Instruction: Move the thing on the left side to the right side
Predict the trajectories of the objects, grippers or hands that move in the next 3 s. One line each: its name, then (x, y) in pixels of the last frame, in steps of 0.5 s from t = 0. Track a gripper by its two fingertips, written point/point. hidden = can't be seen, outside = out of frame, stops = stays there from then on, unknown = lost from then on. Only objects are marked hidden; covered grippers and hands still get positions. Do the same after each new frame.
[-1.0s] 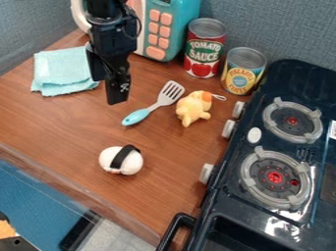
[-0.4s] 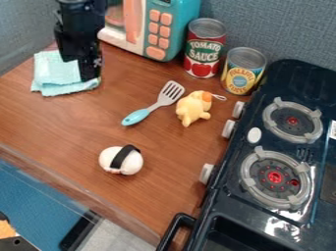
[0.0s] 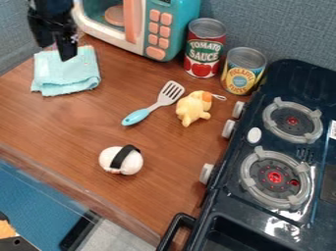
light blue folded cloth: (66, 71) (66, 71) (70, 78) (79, 98) (95, 132) (122, 158) (141, 162)
spatula with blue handle: (155, 103) (155, 103) (155, 103) (155, 103) (153, 110) (157, 126) (177, 132)
white toy sushi with black band: (121, 160) (121, 160) (121, 160) (121, 160) (125, 172) (136, 198) (149, 204)
black robot gripper: (45, 46)/(68, 59) (36, 53)/(60, 63) (42, 67)/(65, 80) (52, 84)/(74, 100) (68, 114)/(89, 135) (96, 136)/(116, 160) (117, 134)/(136, 159)

